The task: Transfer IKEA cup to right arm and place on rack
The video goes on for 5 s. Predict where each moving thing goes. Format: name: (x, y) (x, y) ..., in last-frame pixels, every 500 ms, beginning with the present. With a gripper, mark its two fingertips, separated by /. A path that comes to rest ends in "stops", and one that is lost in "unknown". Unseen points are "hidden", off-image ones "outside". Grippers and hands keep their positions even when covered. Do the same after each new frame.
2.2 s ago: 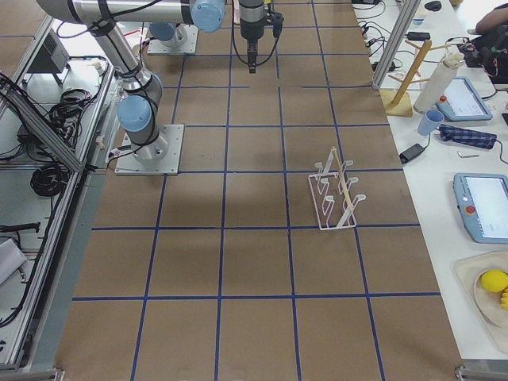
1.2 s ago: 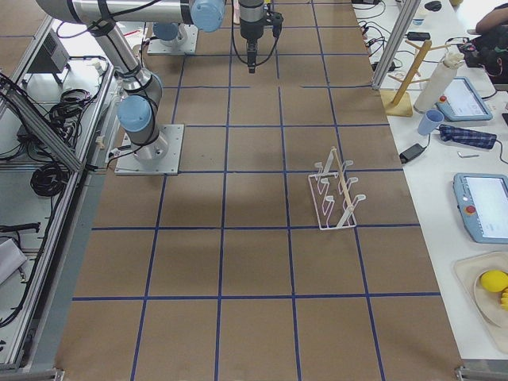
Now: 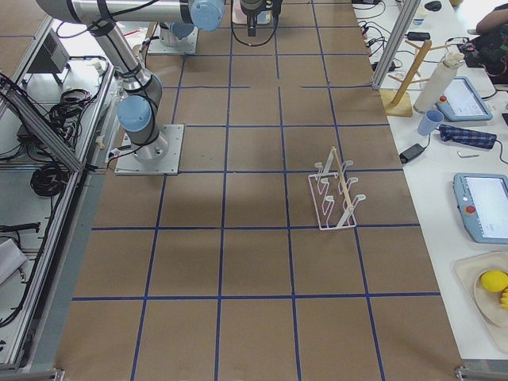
robot's left gripper: outside/(264, 6) (274, 2)/(265, 7) (272, 6)/(264, 11) (270, 9)/(266, 12) (266, 10)/(266, 10) (268, 4)/(268, 4) (264, 1)/(264, 1) (257, 0)/outside (253, 0)/outside (254, 2)/(254, 1) outside
robot's right gripper: outside/(253, 25) outside/(254, 8) outside/(256, 5) outside/(255, 3) outside/(255, 3) outside/(256, 2) outside/(256, 3) outside/(256, 3) stops

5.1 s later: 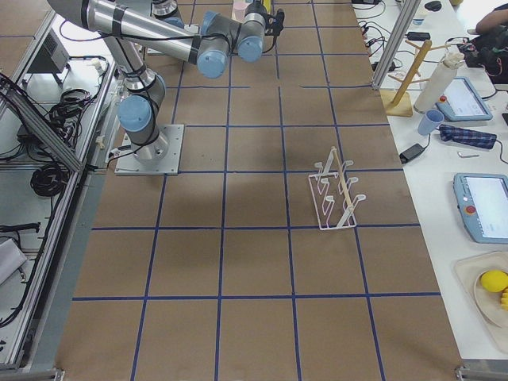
robot's left gripper: outside outside outside outside outside outside outside outside (251, 1)/outside outside (254, 10)/outside
robot's right gripper: outside/(258, 7) outside/(255, 9) outside/(251, 8) outside/(246, 5) outside/(245, 4) outside/(245, 2) outside/(246, 0) outside outside outside/(261, 13) (271, 22)/(265, 40)

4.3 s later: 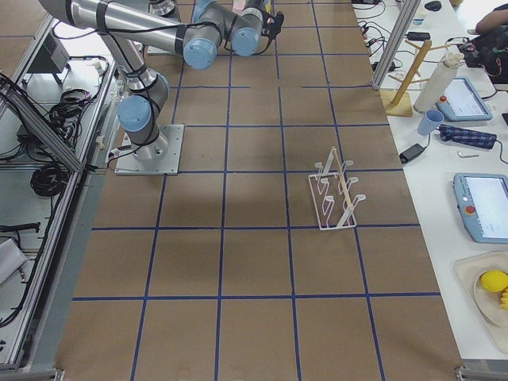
light blue cup: hidden hidden hidden (272, 92) (291, 122) (306, 143) (315, 154) (318, 160) (316, 165) (314, 170) (314, 172)
robot's left gripper: outside (252, 6)/outside (259, 13)/(258, 8) (265, 6)/(263, 11) outside outside outside outside outside stops
robot's right gripper: outside/(256, 2) (272, 11)/(265, 29) (268, 46)/(266, 64) (277, 90)/(281, 105) (297, 123)/(304, 136) (308, 135)/(316, 148) (313, 143)/(321, 156) (316, 150)/(324, 163) (314, 156)/(322, 169) (312, 162)/(319, 175) (311, 164)/(319, 178)

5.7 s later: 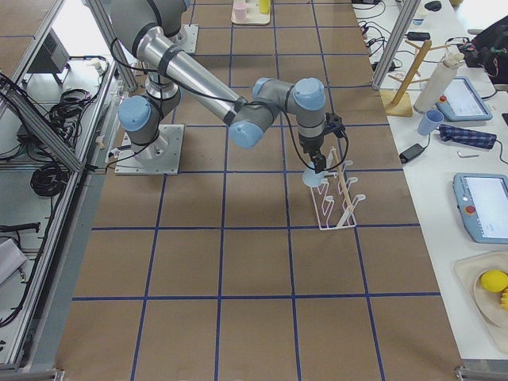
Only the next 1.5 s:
robot's right gripper: (307, 153)/(318, 172) (284, 105)/(286, 126) (265, 62)/(264, 79) (250, 47)/(249, 63)

